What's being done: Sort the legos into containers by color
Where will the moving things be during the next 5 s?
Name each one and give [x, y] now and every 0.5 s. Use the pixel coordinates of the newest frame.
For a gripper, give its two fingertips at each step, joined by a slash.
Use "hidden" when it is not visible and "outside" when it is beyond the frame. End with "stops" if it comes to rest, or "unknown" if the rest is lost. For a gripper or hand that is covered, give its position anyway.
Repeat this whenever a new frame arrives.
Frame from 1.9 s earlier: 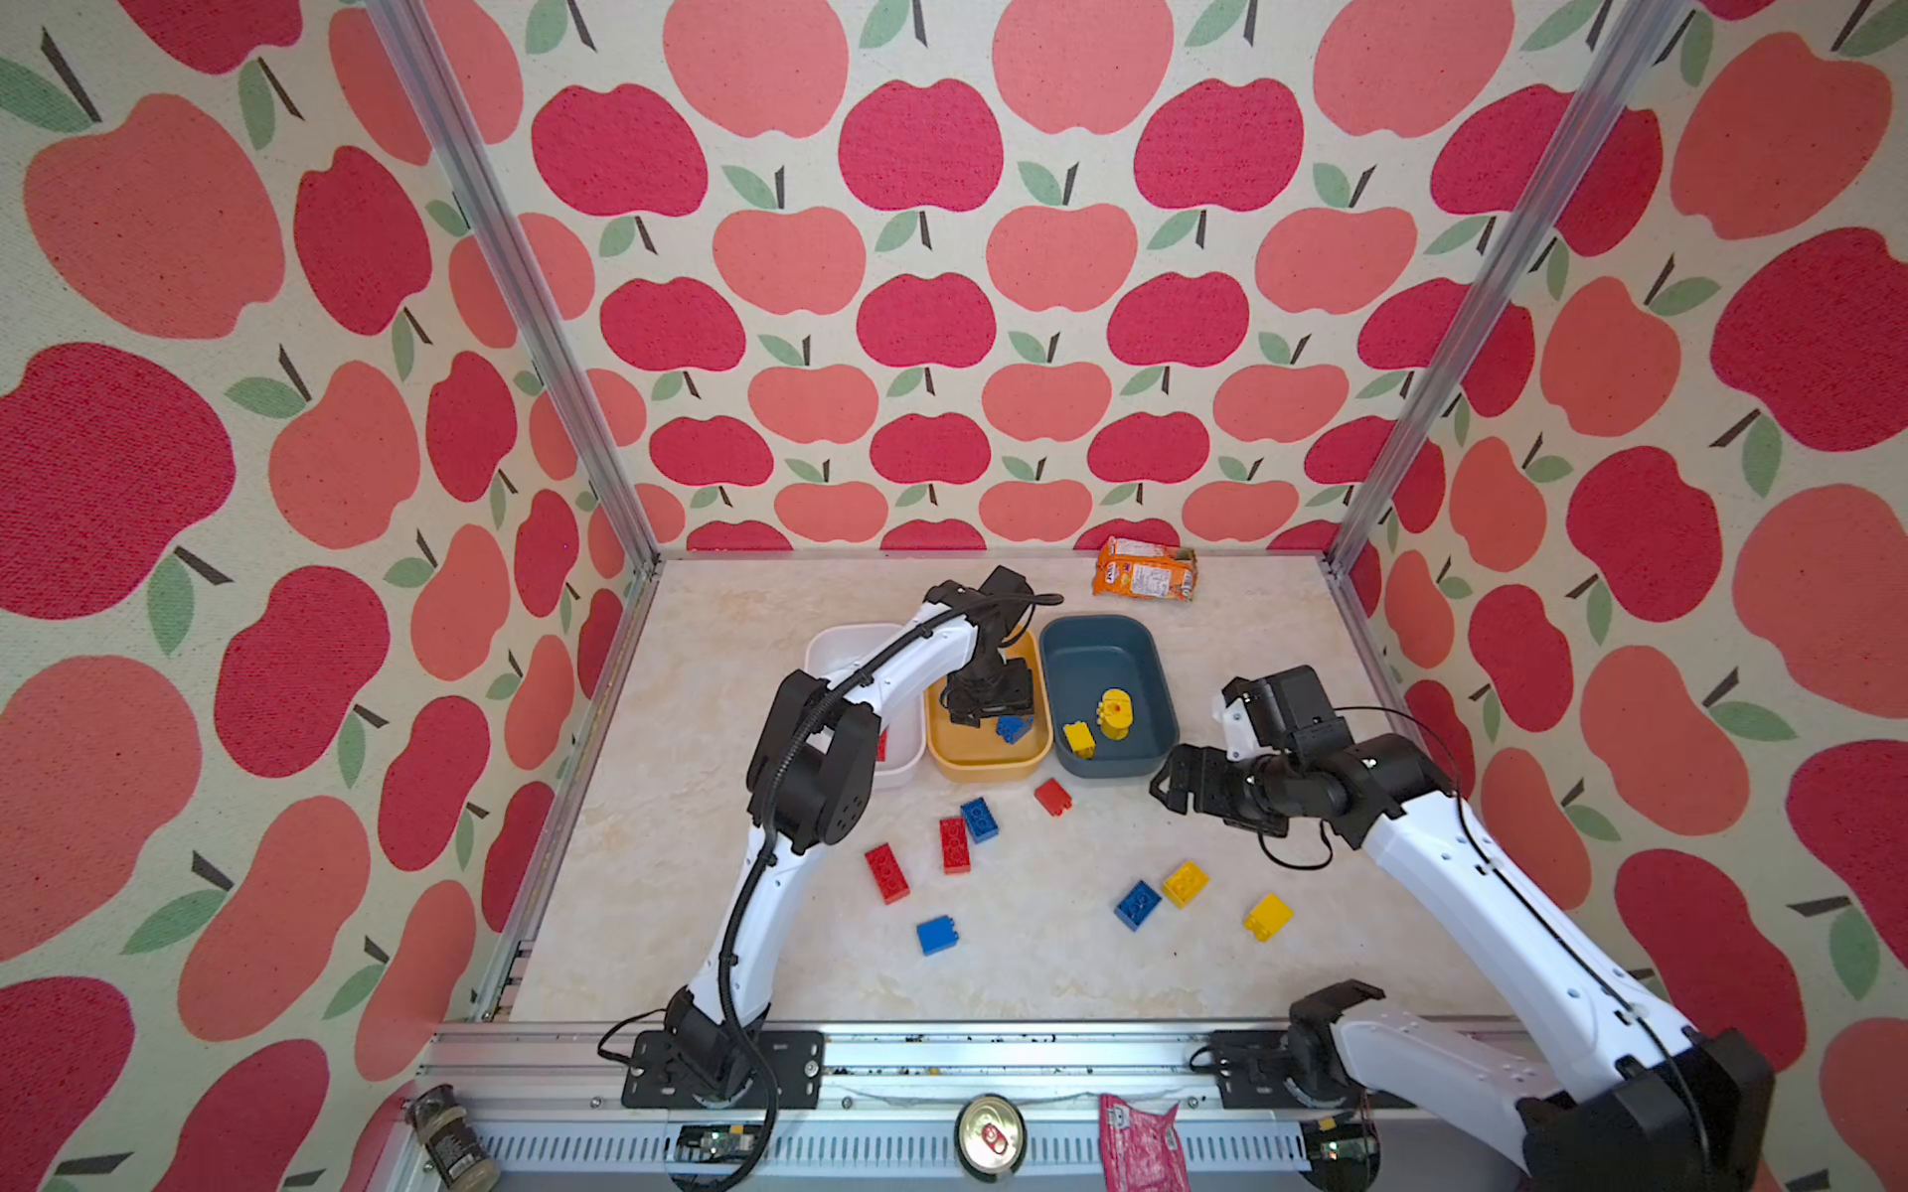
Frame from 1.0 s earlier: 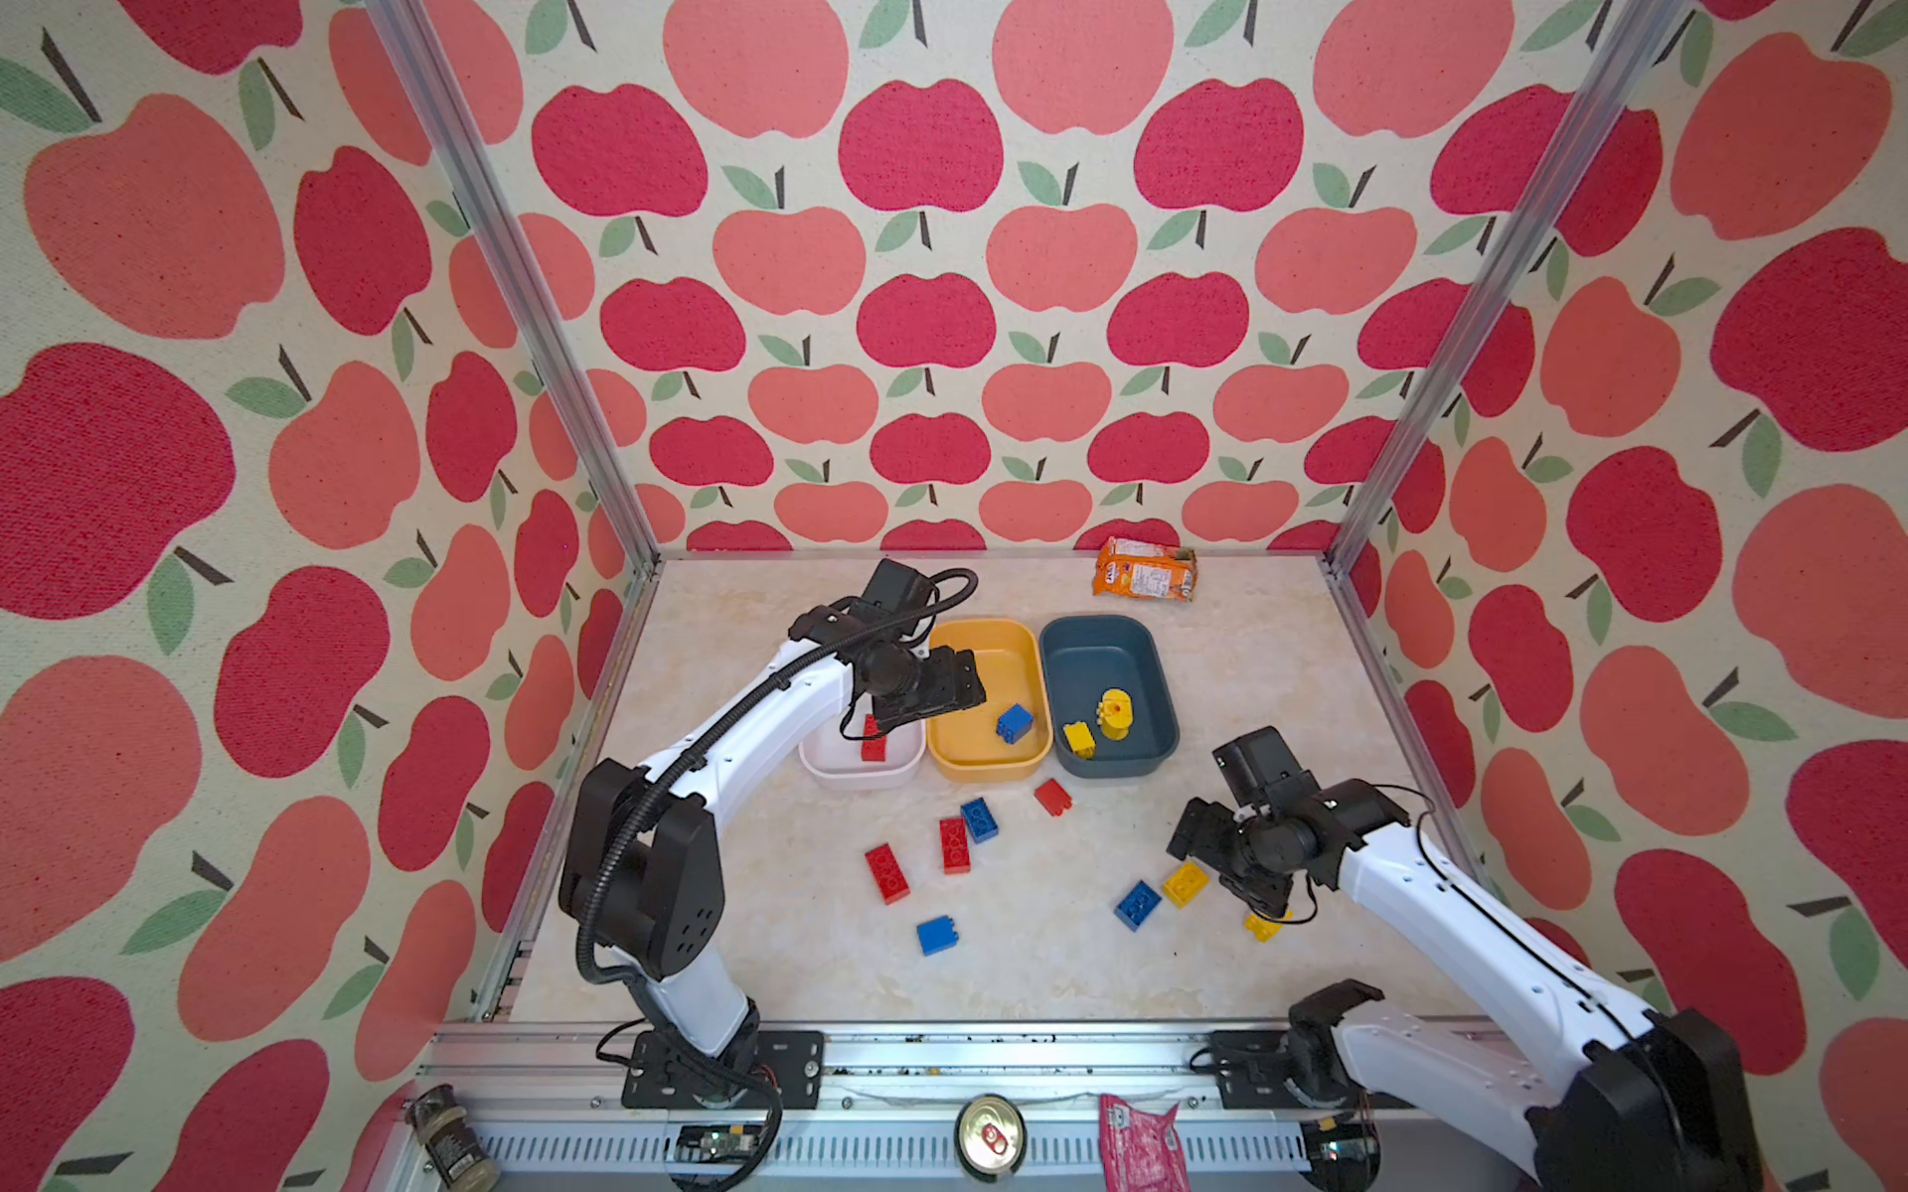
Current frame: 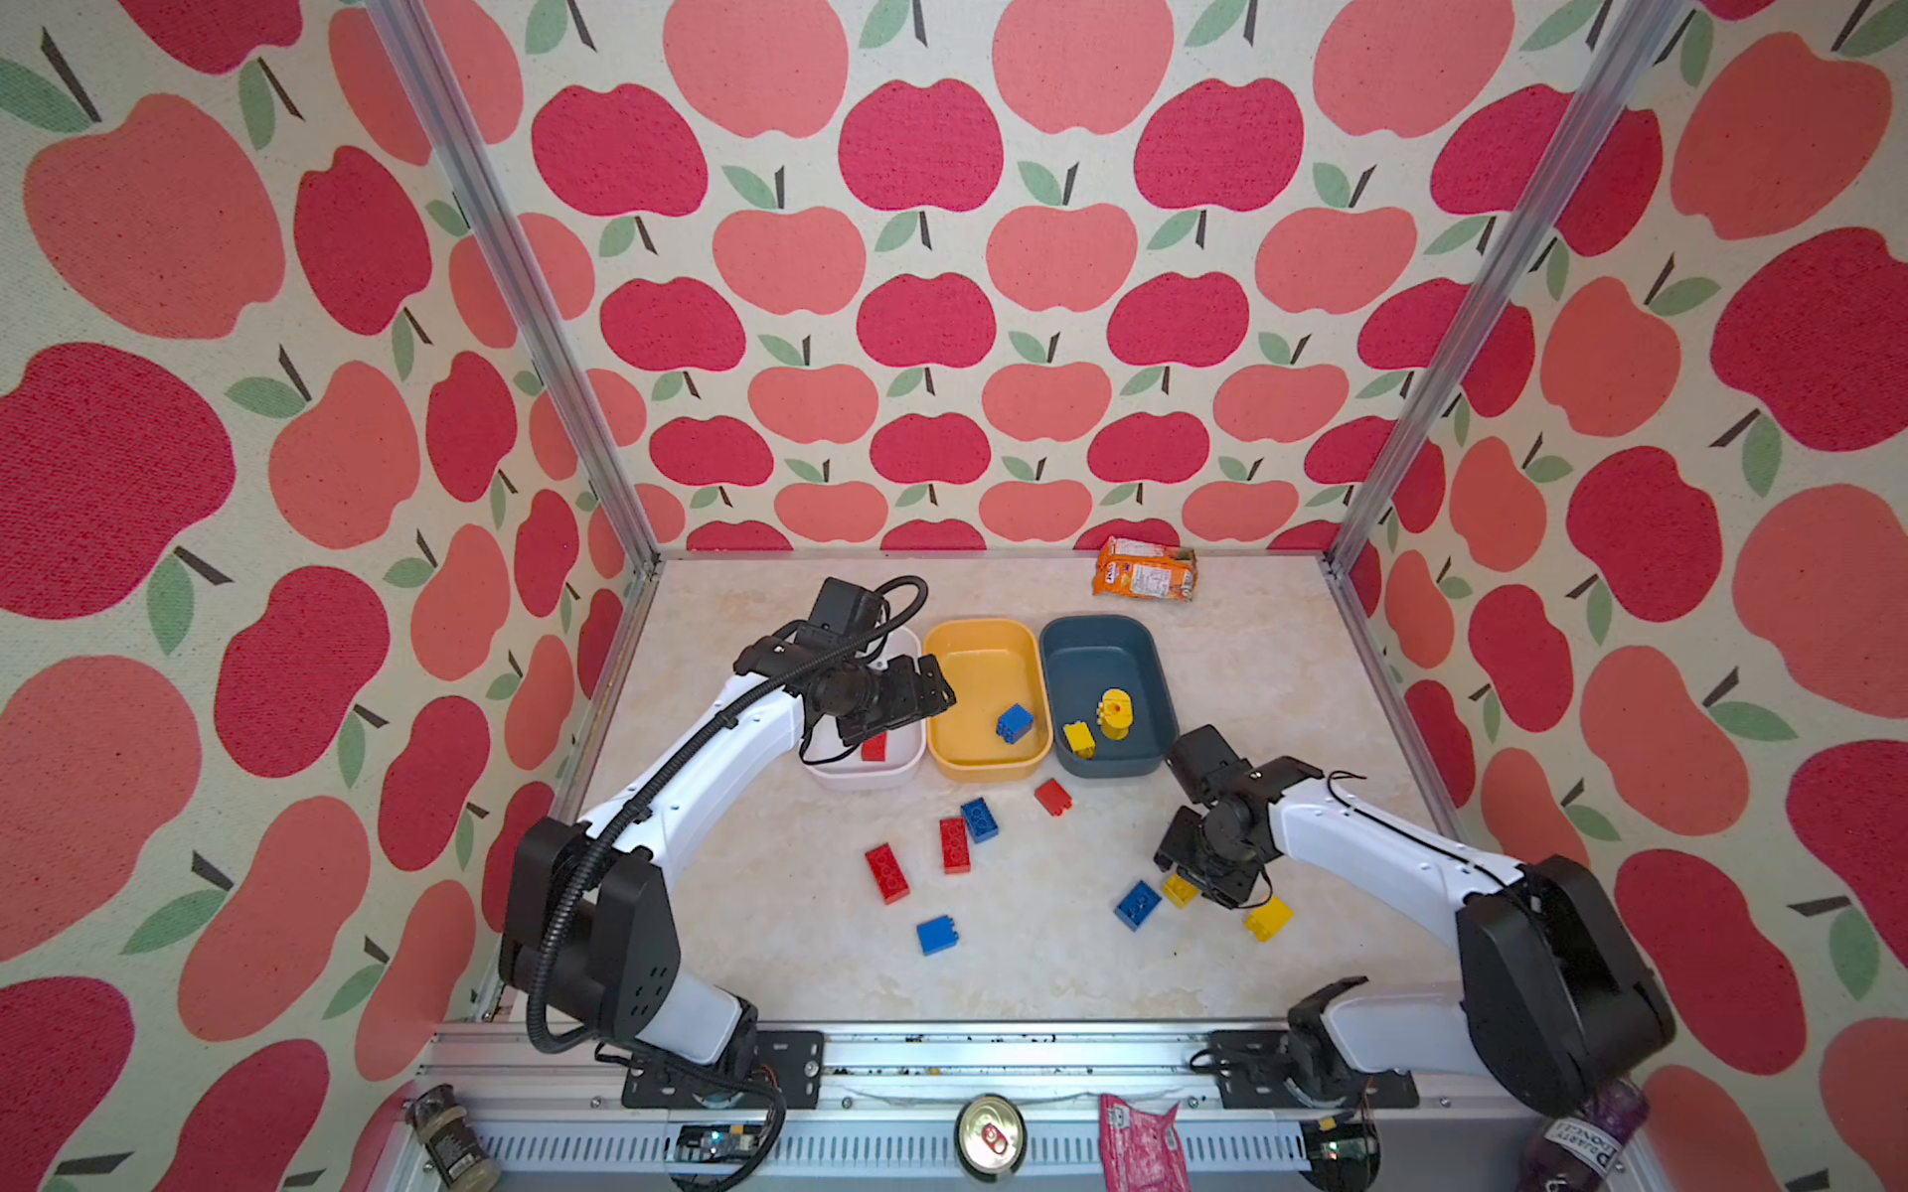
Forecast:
yellow lego brick: [1184, 882] [1184, 837] [1171, 774] [1154, 736] stops
left gripper: [951, 703]/[930, 662] [942, 705]/[920, 664] [931, 708]/[907, 668] [920, 713]/[894, 676] [915, 715]/[888, 679] [915, 715]/[888, 679] [915, 715]/[888, 679] [918, 712]/[891, 676] [923, 710]/[898, 672] stops
right gripper: [1163, 864]/[1204, 891] [1165, 822]/[1202, 846] [1155, 764]/[1190, 781] [1135, 729]/[1175, 736] [1128, 718]/[1172, 721] [1121, 718]/[1175, 721] [1124, 709]/[1178, 712] [1166, 760]/[1213, 775] [1203, 835]/[1263, 867] [1223, 872]/[1286, 914] [1234, 886]/[1291, 929]

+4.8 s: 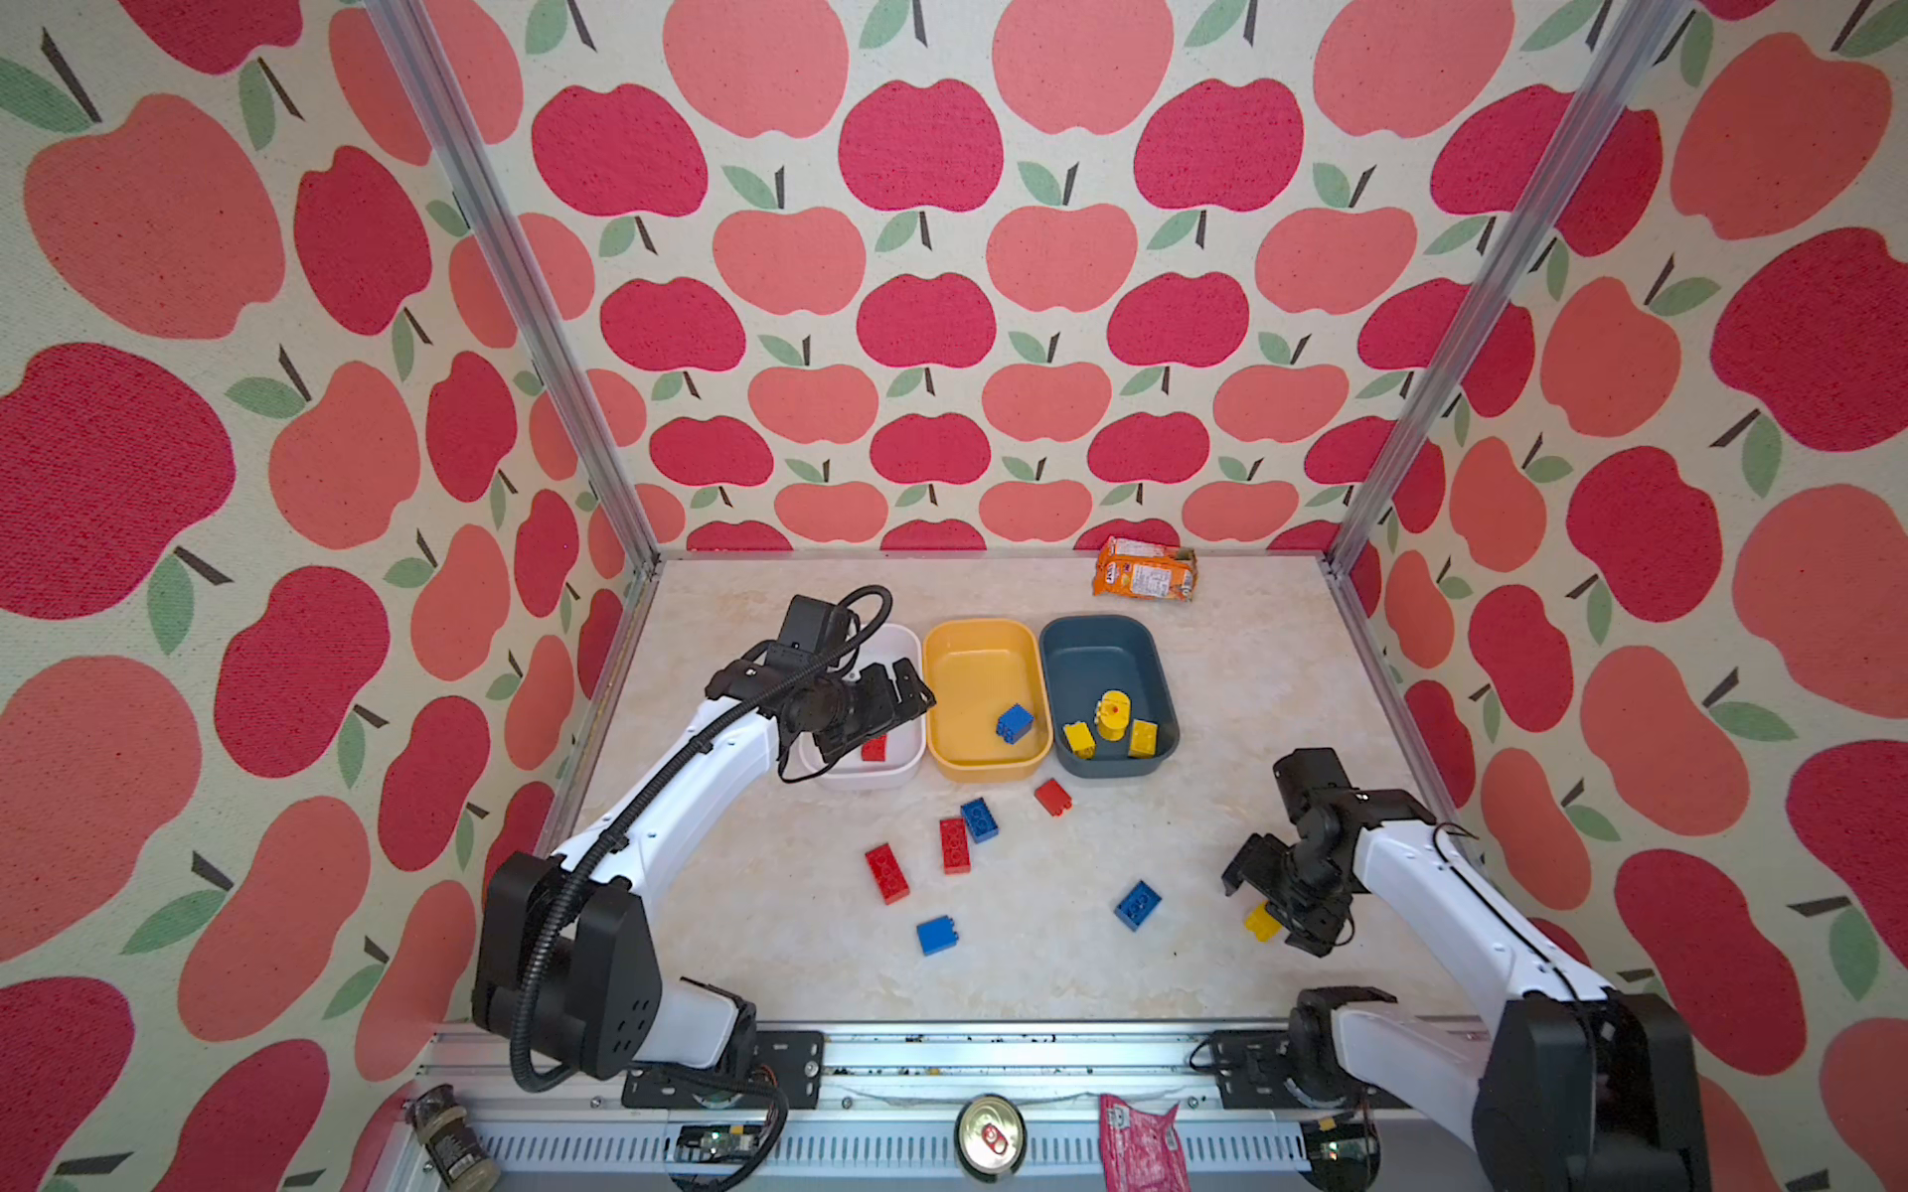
yellow lego brick: [1267, 915] [1262, 910] [1251, 885] [1207, 777] [1144, 719] [1092, 682] [1078, 694] stops
left gripper: [930, 703]/[906, 662] [930, 703]/[906, 662] [931, 704]/[907, 662] [931, 708]/[907, 667] [917, 720]/[890, 680] [904, 733]/[873, 694] [897, 746]/[868, 707] [908, 769]/[884, 729] [919, 791]/[900, 750] [912, 854]/[868, 852] [909, 873]/[860, 887]
right gripper: [1231, 885]/[1294, 933] [1238, 888]/[1286, 924] [1236, 870]/[1272, 896] [1192, 764]/[1228, 786] [1130, 706]/[1165, 723] [1081, 667]/[1113, 680] [1072, 675]/[1114, 690] [1082, 684]/[1125, 696] [1092, 693]/[1137, 702] [1110, 710]/[1152, 723] [1120, 722]/[1161, 739]

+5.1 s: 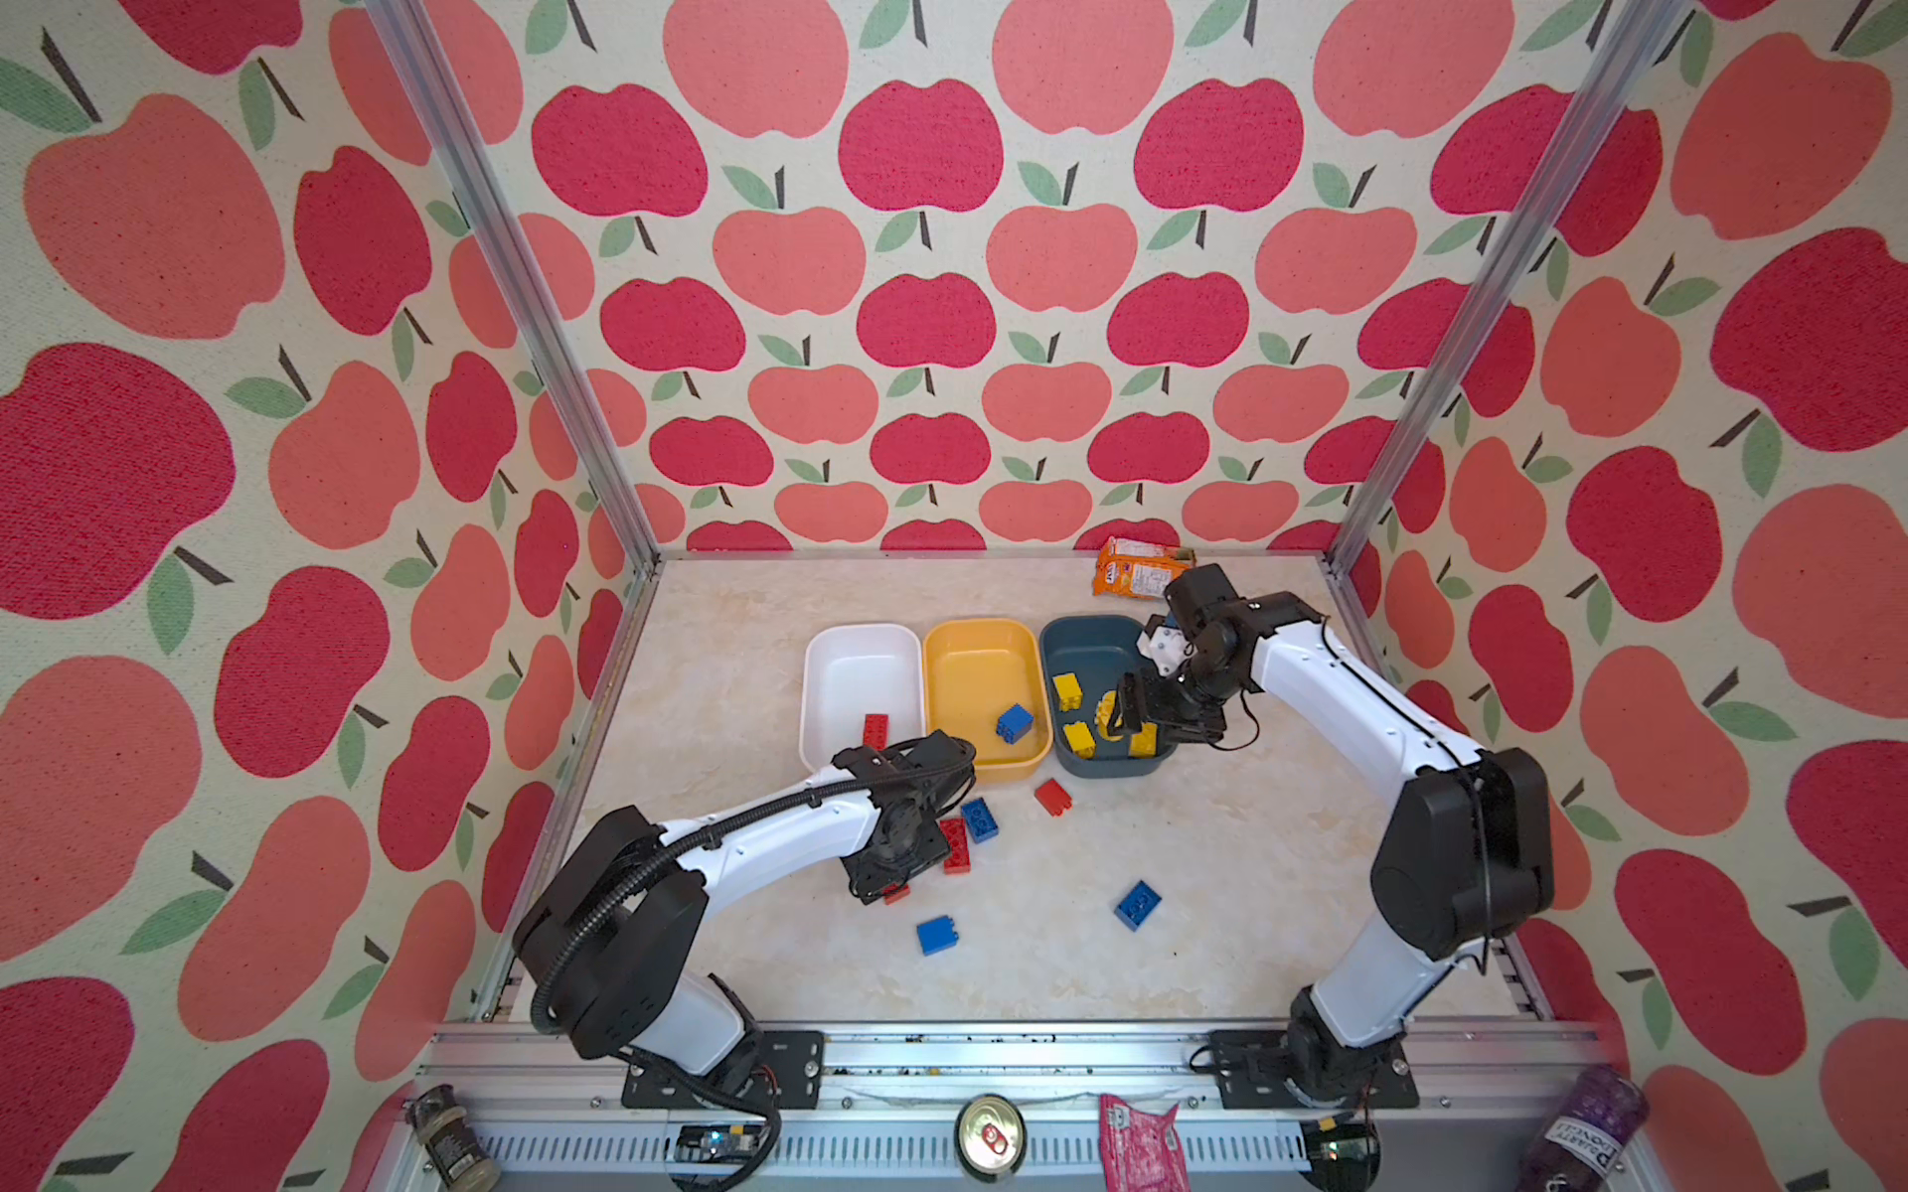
long red lego brick: [886, 870] hidden hidden hidden hidden [850, 718] [847, 730] stops
left gripper: [909, 873]/[862, 888] [903, 873]/[868, 888] [903, 872]/[867, 884] [896, 843]/[857, 858] [870, 754]/[832, 769] [870, 718]/[829, 730] [865, 724]/[826, 733] [870, 727]/[814, 736] [882, 700]/[823, 712] [894, 698]/[865, 670] [899, 697]/[879, 656]
right gripper: [1121, 724]/[1163, 742] [1121, 724]/[1163, 742] [1121, 725]/[1163, 742] [1124, 730]/[1166, 749] [1130, 736]/[1169, 757] [1136, 742]/[1175, 760] [1142, 748]/[1178, 766] [1142, 757]/[1181, 775] [1124, 810]/[1184, 825] [1113, 864]/[1175, 884] [1107, 886]/[1168, 913]

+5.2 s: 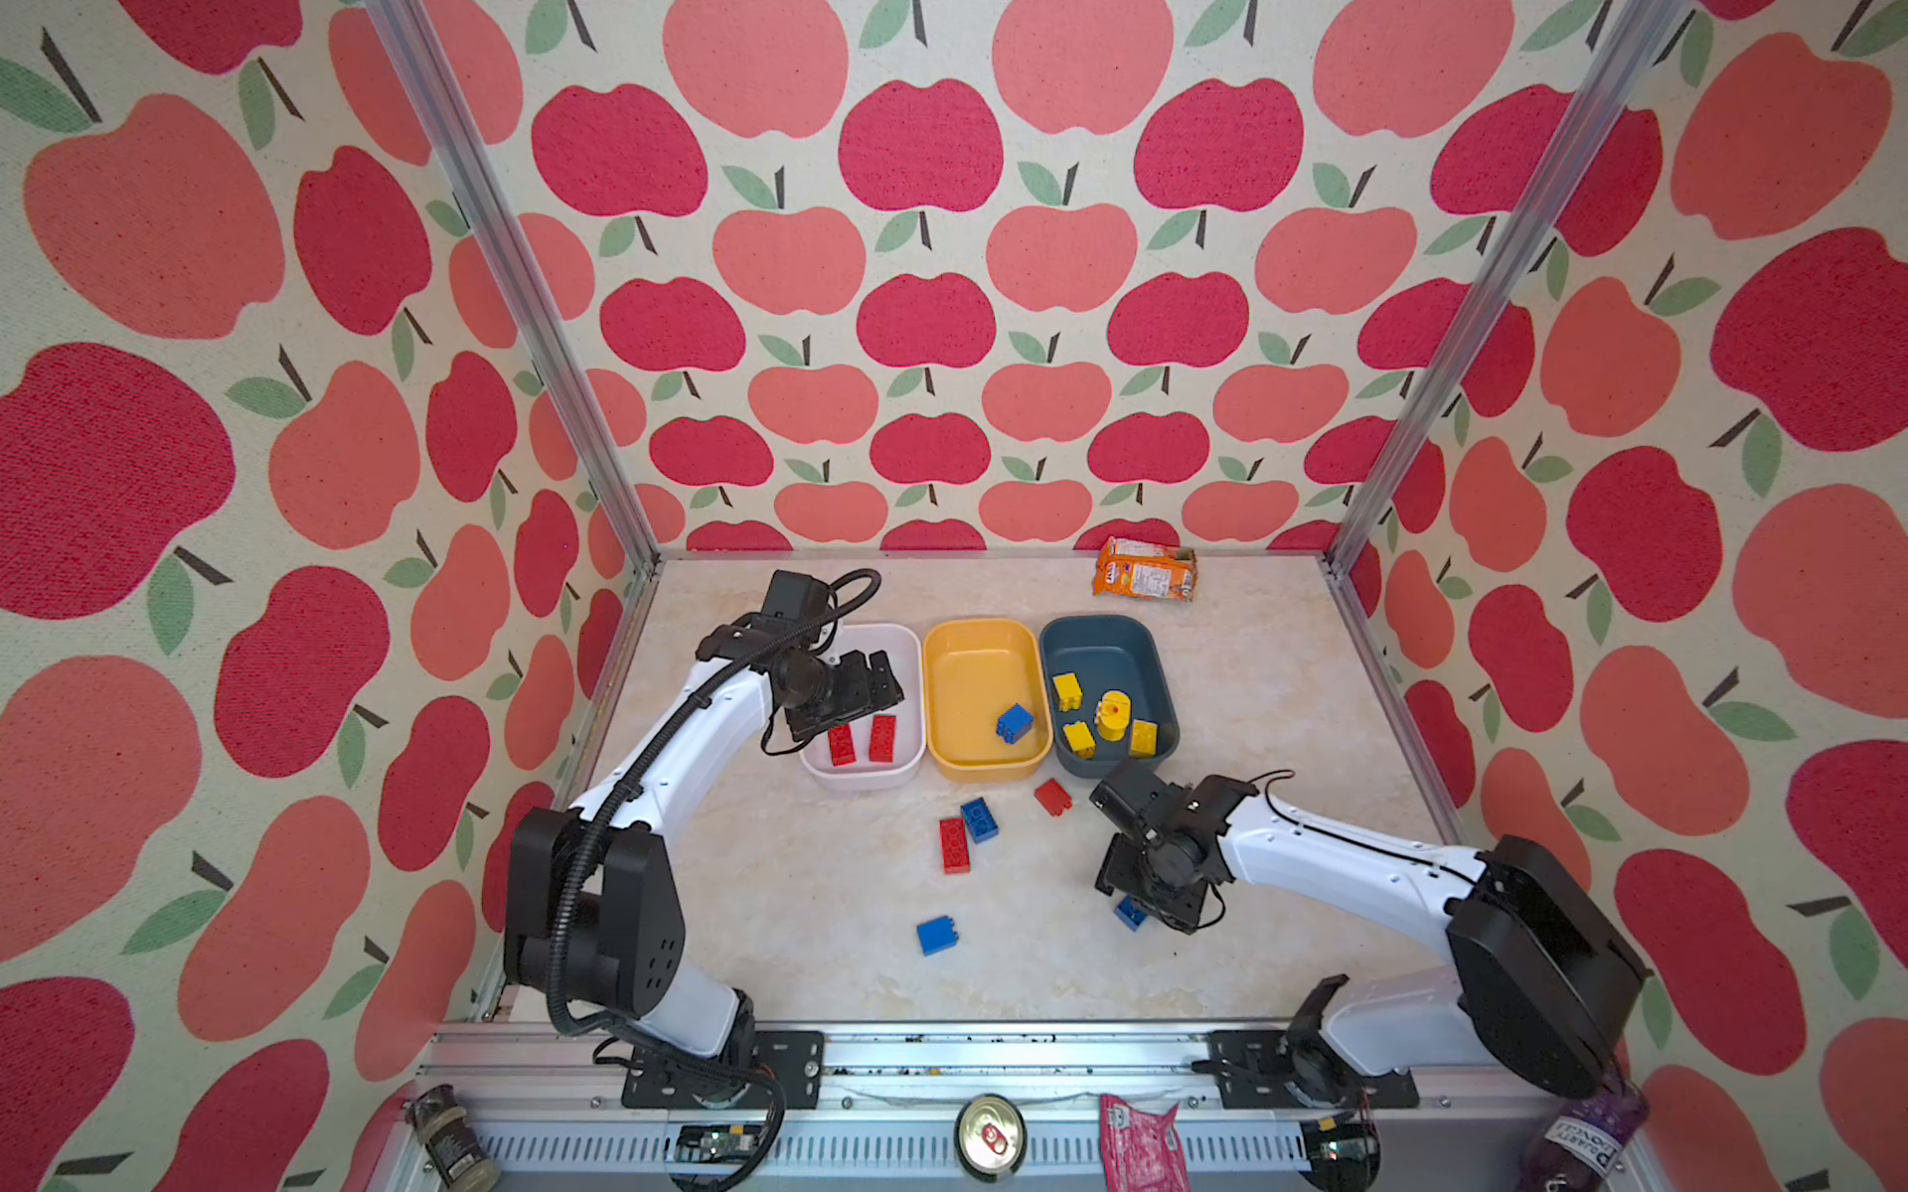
blue lego brick: [1136, 903] [1139, 909] [1119, 844] [1076, 768] [1020, 728] [993, 732] [984, 742] [984, 742] hidden hidden hidden
left gripper: [900, 697]/[879, 656] [900, 700]/[879, 659] [894, 712]/[871, 671] [889, 729]/[866, 688] [892, 753]/[871, 711] [896, 762]/[875, 719] [907, 775]/[886, 732] [942, 808]/[918, 770] [987, 834]/[921, 846] [989, 848]/[918, 856] [978, 852]/[926, 858]
right gripper: [1106, 888]/[1166, 918] [1121, 897]/[1157, 918] [1101, 832]/[1138, 849] [1058, 759]/[1097, 770] [1002, 719]/[1040, 724] [979, 721]/[1017, 725] [978, 721]/[1025, 728] [1011, 721]/[1054, 730] [1076, 736]/[1118, 745] [1120, 743]/[1162, 756] [1124, 745]/[1166, 760]

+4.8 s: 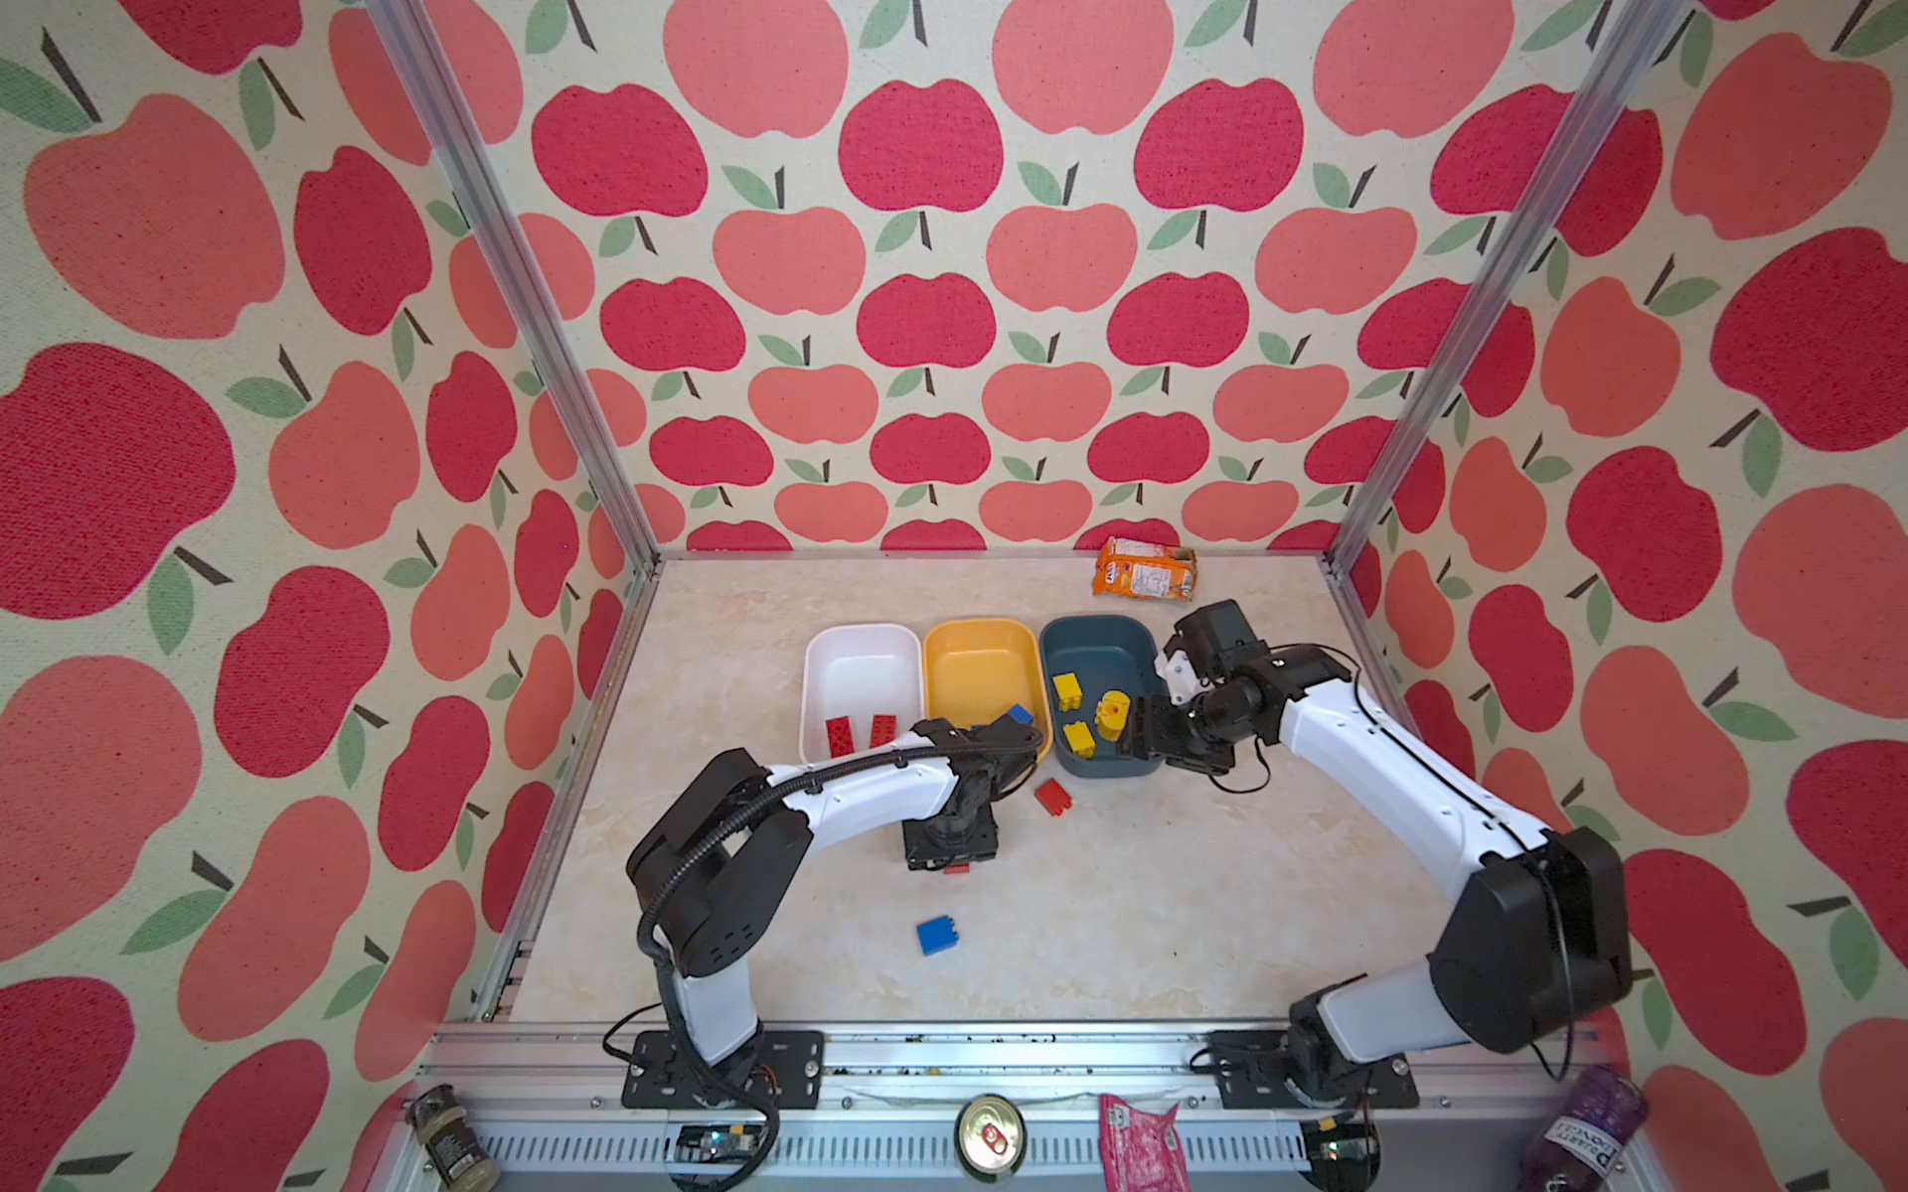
long red lego brick: [954, 843] [952, 845] [942, 823] [909, 747] [881, 686] [881, 675] [891, 679] hidden hidden hidden [891, 679]
left gripper: [981, 852]/[924, 858] [972, 850]/[928, 856] [962, 824]/[923, 830] [930, 747]/[891, 753] [902, 684]/[861, 692] [899, 669]/[854, 677] [905, 667]/[851, 677] [912, 681]/[856, 692] [943, 714]/[885, 726] [990, 766]/[926, 778] [1019, 808]/[948, 820]

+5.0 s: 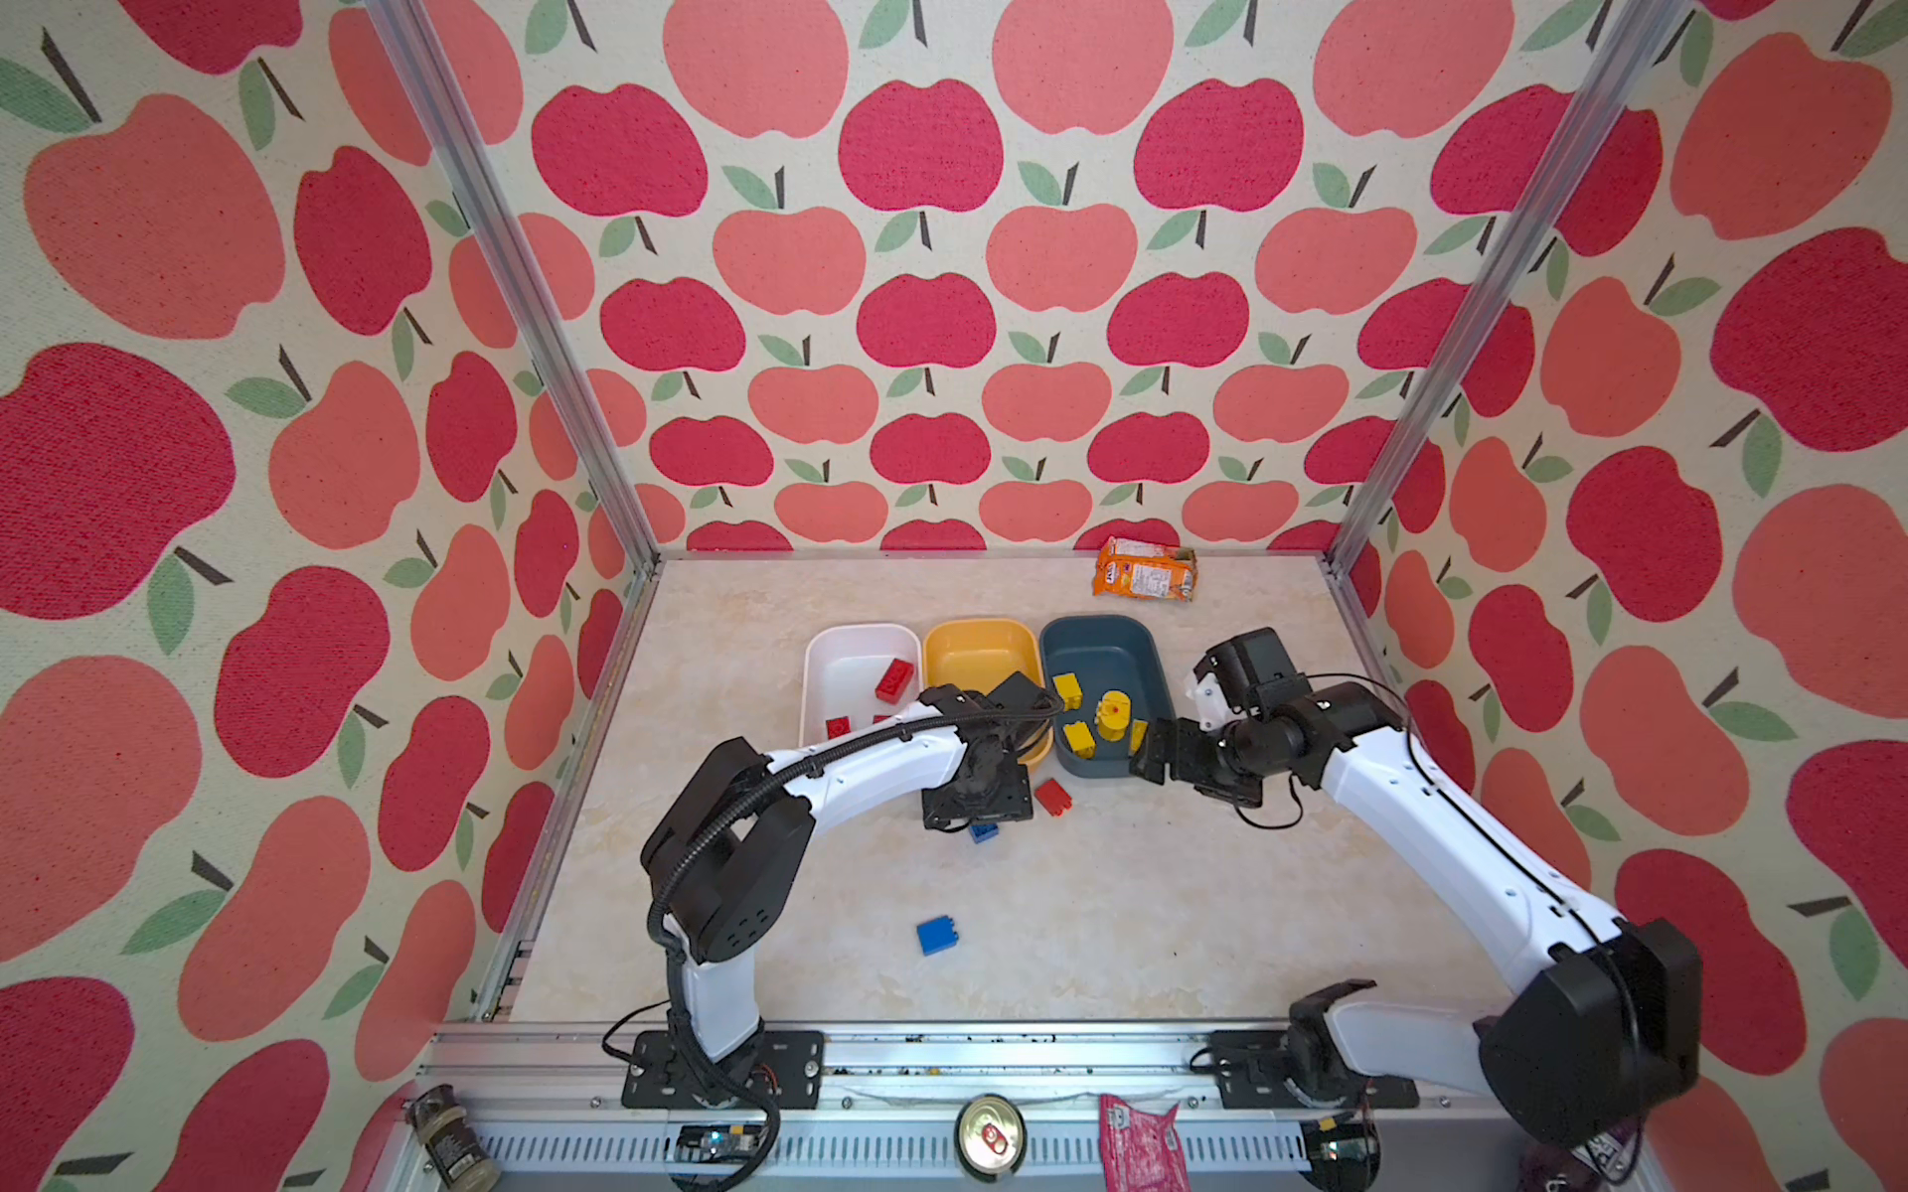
blue lego brick: [978, 819] [978, 819] hidden hidden hidden hidden hidden [948, 718] stops
left gripper: [1020, 808]/[948, 819] [1017, 817]/[951, 828] [1004, 819]/[958, 828] [999, 812]/[960, 821] [1001, 777]/[962, 784] [978, 721]/[939, 727] [967, 702]/[928, 708] [971, 700]/[922, 706] [972, 693]/[917, 701] [963, 702]/[907, 711] [941, 726]/[889, 736]
right gripper: [1136, 766]/[1166, 784] [1148, 772]/[1178, 790] [1150, 777]/[1180, 797] [1151, 780]/[1181, 801] [1151, 778]/[1181, 799] [1144, 783]/[1173, 803] [1130, 791]/[1160, 814] [1120, 797]/[1154, 821] [1093, 793]/[1126, 817] [1062, 792]/[1092, 820] [1038, 798]/[1067, 831]

